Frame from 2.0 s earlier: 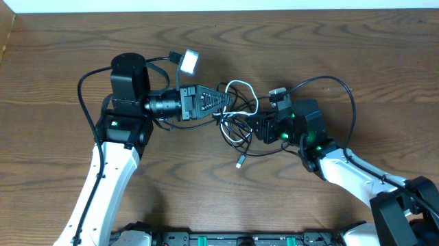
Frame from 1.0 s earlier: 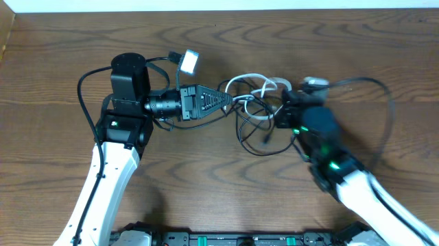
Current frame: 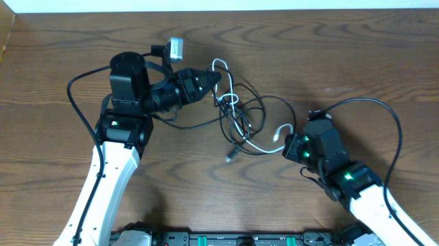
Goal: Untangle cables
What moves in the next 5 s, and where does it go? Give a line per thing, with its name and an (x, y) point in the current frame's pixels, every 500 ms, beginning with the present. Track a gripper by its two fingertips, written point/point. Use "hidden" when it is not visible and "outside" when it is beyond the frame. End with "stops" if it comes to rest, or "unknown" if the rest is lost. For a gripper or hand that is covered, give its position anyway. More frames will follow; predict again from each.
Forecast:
white cable: (241, 111) (242, 111) (241, 113) (243, 115) (242, 116) (242, 116) (244, 119) (245, 121) (245, 121) (248, 119) (250, 116)
short black cable: (236, 113) (235, 115) (234, 118) (234, 118) (233, 117) (233, 117) (235, 120) (236, 121) (236, 121) (238, 122) (238, 125)
robot's left gripper: (219, 75)/(220, 75) (227, 85)/(227, 85) (229, 90)/(229, 90) (231, 97)/(231, 97) (231, 97)/(232, 98) (234, 99)/(234, 100) (242, 106)/(242, 107) (242, 106)/(242, 107) (242, 106)/(242, 107) (245, 109)/(246, 110) (244, 104)/(247, 112)
robot's right gripper: (287, 138)/(288, 138) (284, 125)/(301, 134) (260, 107)/(277, 104) (257, 102)/(267, 97) (272, 93)/(271, 93) (251, 93)/(248, 99) (250, 87)/(245, 92) (245, 90)/(241, 95) (247, 88)/(243, 92) (248, 86)/(245, 89) (246, 86)/(246, 86)

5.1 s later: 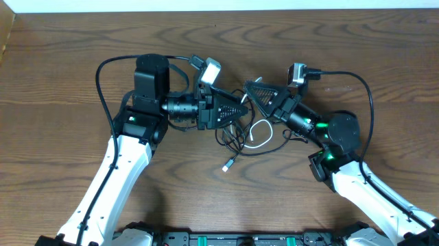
white cable: (250, 115) (249, 103) (265, 104) (249, 123) (230, 119) (229, 119) (229, 119) (229, 119) (229, 116) (259, 115) (291, 113)
long black cable: (237, 126) (233, 122) (229, 118) (228, 119) (224, 121) (224, 121) (221, 124) (221, 124) (221, 124) (244, 124) (269, 123)
short black cable: (237, 125) (235, 116) (223, 105) (224, 112) (220, 116) (221, 116) (222, 117) (222, 118) (222, 117) (242, 109) (263, 100)
robot's left gripper: (242, 102)/(246, 110) (220, 95)/(225, 96) (155, 75)/(156, 74) (152, 88)/(153, 87) (158, 89)/(159, 88) (173, 95)/(179, 93) (166, 99)/(189, 90) (166, 99)/(190, 90) (166, 100)/(190, 89) (176, 111)/(200, 99) (215, 111)/(243, 106)
robot's right gripper: (247, 86)/(247, 86) (268, 83)/(268, 83) (317, 92)/(317, 92) (387, 73)/(387, 73) (393, 83)/(395, 84) (265, 99)/(275, 98) (236, 100)/(244, 103) (228, 102)/(233, 106) (229, 94)/(229, 94) (310, 68)/(310, 68) (316, 74)/(316, 74)

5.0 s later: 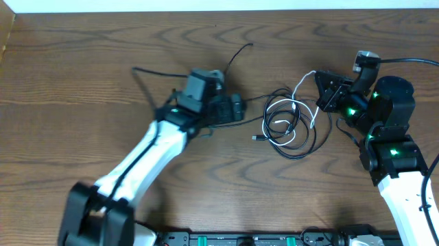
white cable: (293, 113) (293, 113) (291, 113) (303, 120) (289, 124) (272, 124) stops
long black cable: (271, 123) (271, 123) (265, 123) (241, 120) (229, 118) (230, 120) stops
short black cable: (265, 100) (262, 100) (255, 99) (228, 96) (214, 97) (217, 99) (220, 102) stops
robot's left gripper: (218, 110)/(246, 106) (250, 103)/(276, 104) (260, 108)/(261, 109) (209, 102)/(210, 102) (194, 105)/(195, 105) (207, 111)/(208, 111) stops
robot's right gripper: (316, 74)/(316, 74) (314, 78)/(314, 78) (313, 82)/(313, 82) (369, 90)/(369, 90) (401, 104)/(408, 110) (328, 102)/(347, 111) (255, 110)/(275, 105) (268, 104)/(298, 103) (282, 129)/(307, 135) (279, 130)/(293, 133) (283, 133)/(283, 133)

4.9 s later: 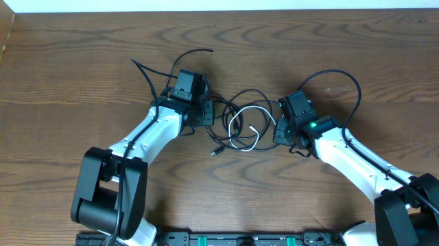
white cable: (270, 125) (275, 113) (331, 70) hidden hidden hidden hidden hidden hidden hidden hidden
robot's right gripper: (283, 133)/(285, 133) (285, 122)/(285, 122) (414, 19)/(414, 19) outside outside outside outside outside outside outside outside

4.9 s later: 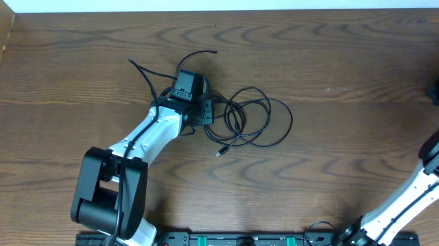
long black cable: (230, 121) (230, 121) (230, 121) (230, 121) (230, 121) (234, 120) (225, 102) (221, 101) (219, 107) (217, 112) (217, 122)
short black cable: (225, 102) (225, 102) (225, 102) (225, 102) (225, 102) (229, 101) (235, 88) (234, 91) (231, 98) (228, 105) (271, 101)
robot's left gripper: (205, 114)/(206, 114) (205, 114)/(206, 114) (205, 114)/(206, 114) (205, 114)/(206, 114) (205, 115)/(206, 114) (210, 112)/(211, 111) (216, 77)/(217, 78) (213, 81)/(214, 82) (213, 82)/(214, 82) (213, 86)/(214, 86) (196, 88)/(197, 88)
robot's right gripper: outside outside outside outside outside (412, 54)/(416, 56) (332, 68)/(336, 69) (289, 95)/(293, 96) (247, 101)/(250, 100) (236, 100)/(236, 100) (318, 102)/(318, 102)

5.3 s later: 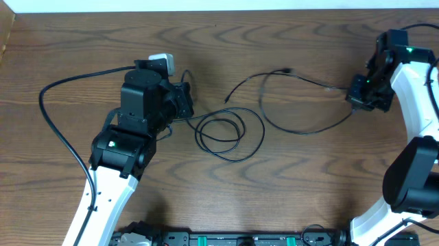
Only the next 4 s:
short black cable: (296, 98) (305, 97) (296, 81) (309, 68) hidden hidden hidden (434, 36) (434, 36)
robot's left gripper: (185, 85)/(186, 85) (171, 87)/(179, 85) (165, 98)/(194, 93) (175, 108)/(205, 102) stops
robot's right gripper: (356, 105)/(356, 105) (367, 105)/(367, 105) (347, 71)/(347, 71) (438, 8)/(438, 8) outside outside (431, 43)/outside outside outside

